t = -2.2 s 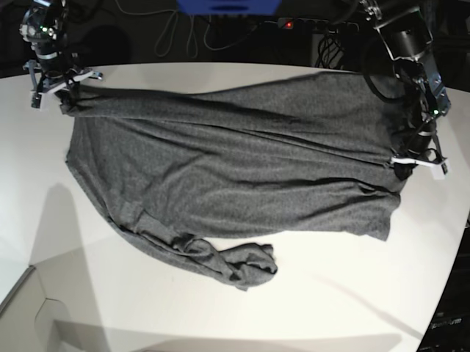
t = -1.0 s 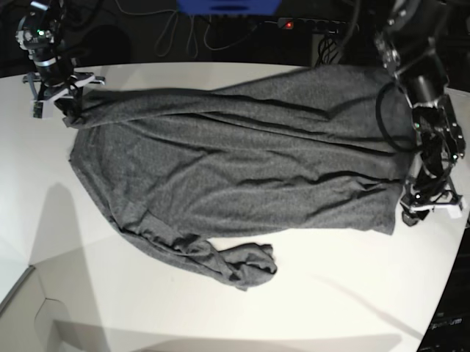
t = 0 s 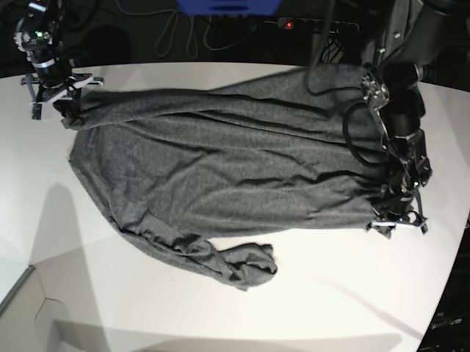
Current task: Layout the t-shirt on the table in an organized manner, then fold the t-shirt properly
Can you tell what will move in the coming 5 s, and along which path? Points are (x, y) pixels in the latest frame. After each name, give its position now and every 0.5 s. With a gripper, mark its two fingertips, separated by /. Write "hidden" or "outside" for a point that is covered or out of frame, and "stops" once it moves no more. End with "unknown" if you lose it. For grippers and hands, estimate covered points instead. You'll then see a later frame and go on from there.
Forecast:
grey long-sleeved t-shirt: (245, 164) (247, 168) (250, 171) (250, 171) (250, 171) (248, 172) (247, 174) (247, 175) (255, 182) (268, 193) (268, 193)
robot's left gripper: (383, 230)/(382, 232) (398, 286)/(397, 287) (389, 291)/(387, 292) (404, 281)/(384, 298) (406, 233)/(386, 245) (386, 154)/(363, 162) (394, 164)/(370, 172) stops
robot's right gripper: (77, 115)/(73, 115) (77, 116)/(73, 115) (76, 115)/(72, 115) (76, 116)/(72, 116) (68, 143)/(63, 143) (100, 107)/(86, 108) (130, 91)/(112, 92) (122, 104)/(104, 105) (107, 151)/(106, 151) (120, 220)/(118, 220) (125, 211)/(103, 215)

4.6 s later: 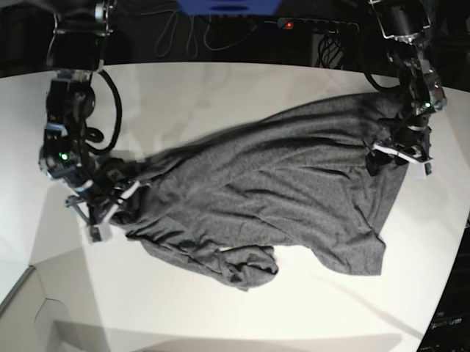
grey long-sleeved t-shirt: (269, 194) (268, 193) (266, 193) (266, 193) (260, 190) (252, 185) (246, 180) (245, 178) stops
robot's left gripper: (394, 161)/(370, 169) (394, 161)/(370, 169) (394, 161)/(370, 169) (394, 161)/(370, 169) (394, 165)/(370, 173) (396, 169)/(372, 177) (399, 182)/(374, 191) (396, 150)/(366, 153) (396, 99)/(369, 105) (399, 107)/(374, 115) (376, 110)/(375, 111)
robot's right gripper: (133, 218)/(130, 218) (127, 182)/(106, 186) (173, 149)/(153, 153) (184, 161)/(167, 163) (158, 155)/(157, 156) (103, 130)/(102, 130) (91, 116)/(89, 117) (97, 118)/(89, 120) (97, 121)/(76, 124) (101, 120)/(80, 124) (146, 108)/(125, 116)

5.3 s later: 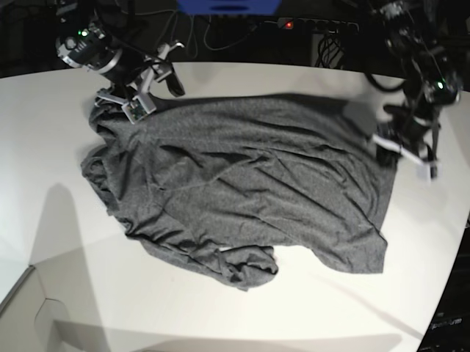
grey long-sleeved t-shirt: (242, 180) (228, 185) (226, 186) (227, 185) (228, 183) (232, 181) (240, 179) (248, 176) stops
robot's left gripper: (382, 170)/(381, 171) (382, 253)/(381, 253) (380, 248)/(379, 248) (382, 243)/(381, 243) (394, 240)/(393, 240) (409, 198)/(408, 198) (426, 148)/(425, 148) (411, 123)/(405, 128) (434, 137)/(422, 144) (361, 96)/(345, 99) (338, 89)/(322, 91)
robot's right gripper: (182, 92)/(162, 104) (228, 77)/(210, 93) (271, 95)/(255, 112) (286, 113)/(271, 130) (309, 89)/(303, 96) (319, 92)/(316, 96) (253, 110)/(241, 121) (167, 128)/(152, 134) (150, 129)/(135, 134) (138, 133)/(124, 138) (138, 133)/(124, 138)

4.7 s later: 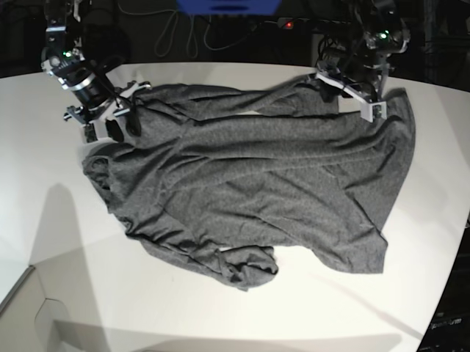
robot's left gripper: (341, 95)/(325, 97) (337, 89)/(322, 91) (338, 83)/(337, 83) (323, 98)/(322, 98) (360, 74)/(359, 74) (373, 72)/(373, 72) (410, 78)/(409, 79) (404, 66)/(403, 67) stops
robot's right gripper: (139, 133)/(125, 137) (138, 133)/(124, 138) (138, 137)/(123, 142) (139, 140)/(124, 145) (139, 142)/(124, 146) (145, 143)/(131, 148) (148, 143)/(134, 147) (160, 140)/(134, 147) (154, 149)/(127, 154) (146, 156)/(145, 156) (144, 145)/(136, 147)

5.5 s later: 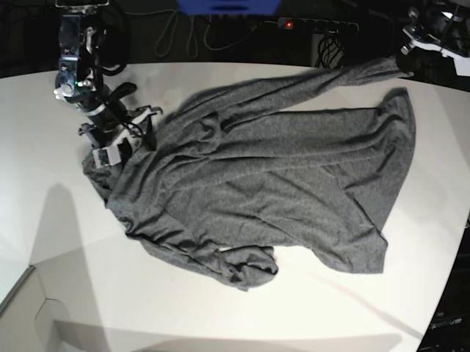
grey long-sleeved t-shirt: (253, 174) (253, 174) (252, 174) (248, 171) (248, 169) (248, 168) (248, 166) stops
robot's left gripper: (405, 68)/(404, 69) (405, 68)/(404, 69) (410, 81)/(409, 81) (427, 84)/(427, 84) (430, 96)/(430, 96) (435, 112)/(434, 112) (431, 105)/(430, 107) (432, 111)/(431, 113) (437, 112)/(430, 123) (437, 126)/(432, 136) (439, 127)/(434, 137)
robot's right gripper: (154, 147)/(134, 151) (148, 151)/(145, 152) (145, 141)/(143, 142) (131, 108)/(129, 108) (151, 88)/(150, 89) (151, 86)/(149, 86) (168, 81)/(167, 81) (168, 70)/(164, 71) (100, 103)/(87, 103) (91, 184)/(90, 184) (105, 199)/(104, 199)

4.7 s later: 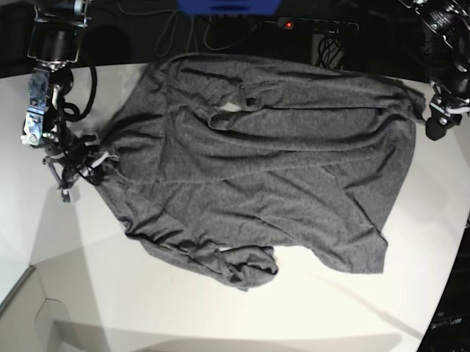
robot's left gripper: (438, 127)/(433, 137) (439, 133)/(434, 143) (453, 157)/(446, 166) (456, 208)/(448, 218) (407, 209)/(396, 217) (411, 182)/(401, 191) (414, 224)/(414, 224) (388, 191)/(388, 191) (407, 177)/(407, 177) (416, 219)/(416, 219) (390, 236)/(390, 236)
robot's right gripper: (101, 177)/(101, 177) (102, 216)/(101, 216) (88, 269)/(87, 268) (112, 247)/(111, 247) (125, 243)/(124, 243) (120, 238)/(119, 238) (120, 237)/(119, 237) (114, 235)/(113, 235) (104, 231)/(103, 231) (106, 245)/(106, 245) (127, 249)/(126, 249)

